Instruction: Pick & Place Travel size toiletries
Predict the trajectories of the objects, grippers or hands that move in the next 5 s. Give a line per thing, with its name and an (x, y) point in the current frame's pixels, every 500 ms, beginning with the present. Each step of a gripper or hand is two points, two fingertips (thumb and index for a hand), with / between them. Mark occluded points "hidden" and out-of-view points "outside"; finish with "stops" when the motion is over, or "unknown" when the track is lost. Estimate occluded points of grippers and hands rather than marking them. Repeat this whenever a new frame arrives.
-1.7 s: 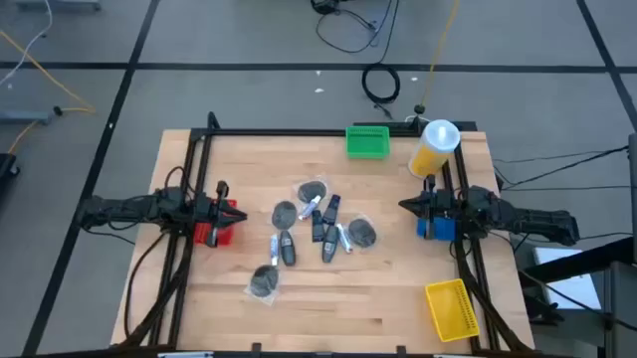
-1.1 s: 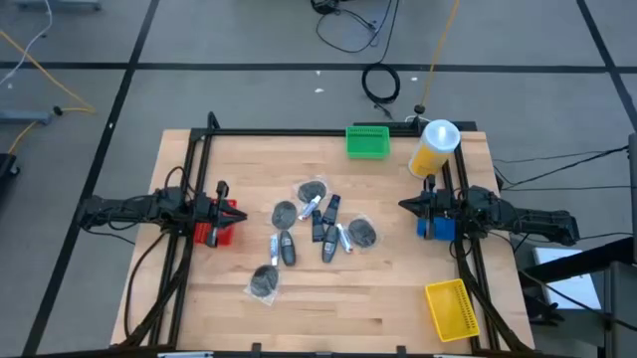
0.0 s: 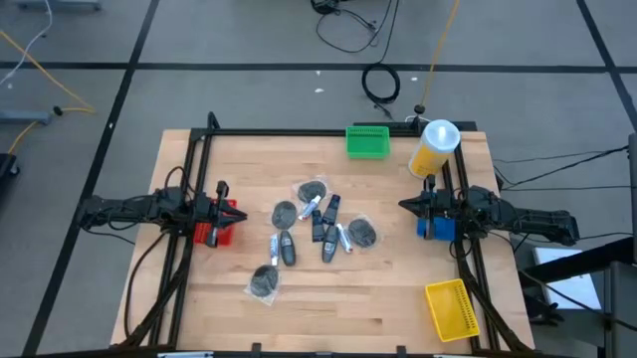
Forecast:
grey round pad in clear wrapper: (362, 233) (362, 233) (362, 233) (361, 231) (360, 224) hidden hidden (435, 221) stops
robot's right gripper: (398, 206)/(398, 206) (406, 207)/(405, 206) (372, 233)/(371, 226) (364, 252)/(359, 235) (360, 236)/(359, 230) (364, 224)/(364, 224) (424, 219)/(424, 219) (428, 224)/(428, 224) (426, 219)/(427, 217) (430, 200)/(435, 191) (371, 194)/(374, 185)

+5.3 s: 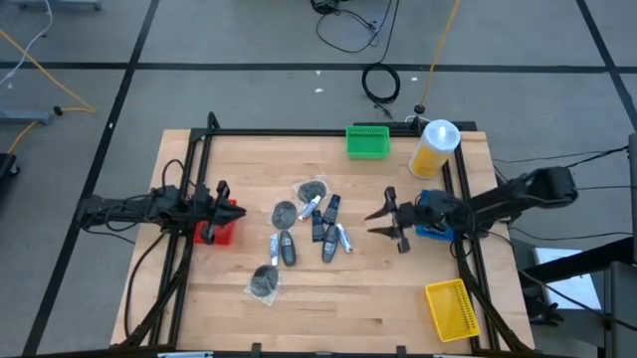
small white toothpaste tube: (275, 250) (275, 250) (275, 250) (275, 250) (275, 250) hidden hidden (209, 225) (213, 228) stops
robot's left gripper: (247, 211)/(246, 213) (259, 200)/(259, 202) (285, 201)/(286, 211) (273, 239)/(285, 247) (273, 246)/(282, 250) (280, 234)/(281, 234) (247, 221)/(248, 222) (207, 222)/(208, 222) (208, 223)/(211, 224) (207, 222)/(210, 223) (209, 208)/(220, 212)
robot's right gripper: (367, 227)/(365, 217) (342, 236)/(342, 224) (342, 240)/(344, 225) (346, 234)/(350, 221) stops

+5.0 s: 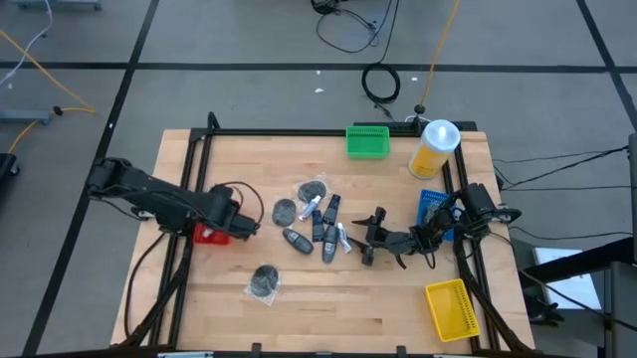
small dark grey bottle: (329, 245) (329, 245) (329, 245) (329, 245) (329, 245) (331, 244) (333, 222) (336, 168) hidden hidden (370, 140)
hand on the right: outside outside outside outside outside outside outside outside (417, 355)/(420, 332) (410, 349)/(405, 321) (410, 349)/(408, 321)
robot's left gripper: (209, 208)/(220, 212) (288, 196)/(296, 205) (295, 204)/(303, 210) (298, 212)/(304, 219) stops
robot's right gripper: (346, 237)/(350, 223) (350, 227)/(356, 213) (351, 234)/(353, 218) (327, 254)/(329, 234) (328, 257)/(320, 237) (335, 252)/(324, 234) (334, 244)/(328, 233) (341, 173)/(344, 160) (374, 138)/(377, 126) (371, 145)/(371, 133) (371, 143)/(372, 128)

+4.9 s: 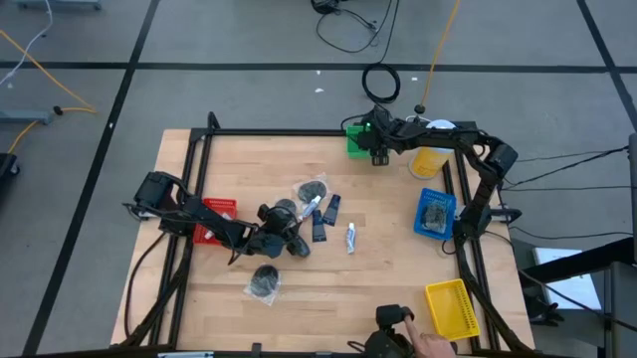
small white toothpaste tube: (350, 238) (350, 238) (350, 238) hidden hidden hidden (365, 236) (363, 236) (360, 236) stops
hand on the right: (411, 347)/(407, 316) (406, 356)/(409, 339) outside outside outside outside outside outside outside outside outside
robot's left gripper: (296, 214)/(303, 222) (296, 214)/(303, 222) (297, 215)/(303, 223) (298, 216)/(305, 223) (299, 218)/(305, 225) (299, 218)/(305, 225) (299, 218)/(305, 225) (299, 218)/(305, 225) (299, 218)/(305, 225) (305, 216)/(311, 224) (310, 215)/(315, 224)
robot's right gripper: (370, 143)/(371, 129) (365, 133)/(369, 116) (331, 206)/(334, 189) (340, 235)/(349, 222) (340, 238)/(350, 227) (346, 238)/(351, 231) (355, 233)/(359, 227) (354, 246)/(363, 236) (345, 244)/(347, 236) (337, 234)/(337, 233) (363, 247)/(363, 231)

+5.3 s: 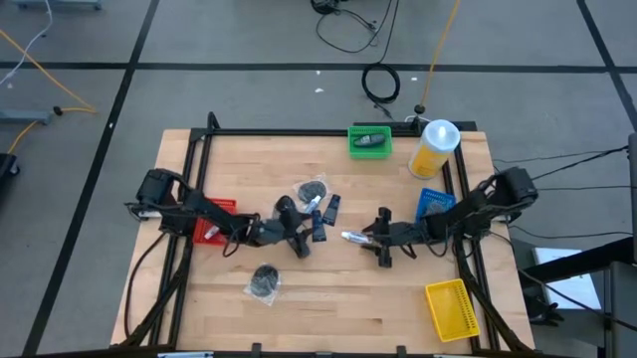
small white toothpaste tube: (357, 238) (351, 235) (347, 235) (345, 235) (341, 235) (331, 231) (289, 213) hidden (225, 221) hidden (220, 214)
robot's left gripper: (317, 216)/(321, 225) (337, 219)/(338, 236) (339, 218)/(339, 239) (341, 224)/(340, 241) (341, 226)/(340, 242) (339, 230)/(339, 234) (290, 208)/(291, 214) (214, 214)/(218, 219) (207, 202)/(212, 206) (213, 209)/(218, 212) (206, 219)/(219, 227)
robot's right gripper: (359, 245)/(360, 232) (351, 236)/(351, 235) (348, 237)/(348, 235) (345, 239)/(344, 236) (343, 238)/(343, 235) (343, 240)/(343, 233) stops

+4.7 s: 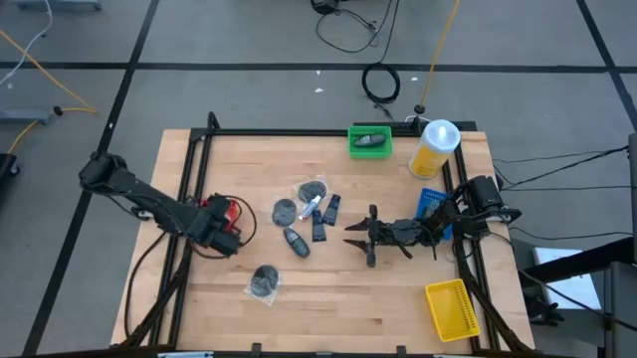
robot's left gripper: (211, 213)/(217, 217) (202, 215)/(216, 223) (274, 198)/(284, 209) (293, 206)/(301, 217) (281, 204)/(291, 214) stops
robot's right gripper: (343, 238)/(344, 229) (343, 238)/(344, 229) (343, 239)/(344, 229) (333, 246)/(333, 237) (309, 221)/(318, 206) (330, 208)/(343, 198) (326, 203)/(338, 195) (325, 209)/(334, 199) (335, 199)/(341, 186) (335, 201)/(349, 189) (333, 209)/(342, 200)

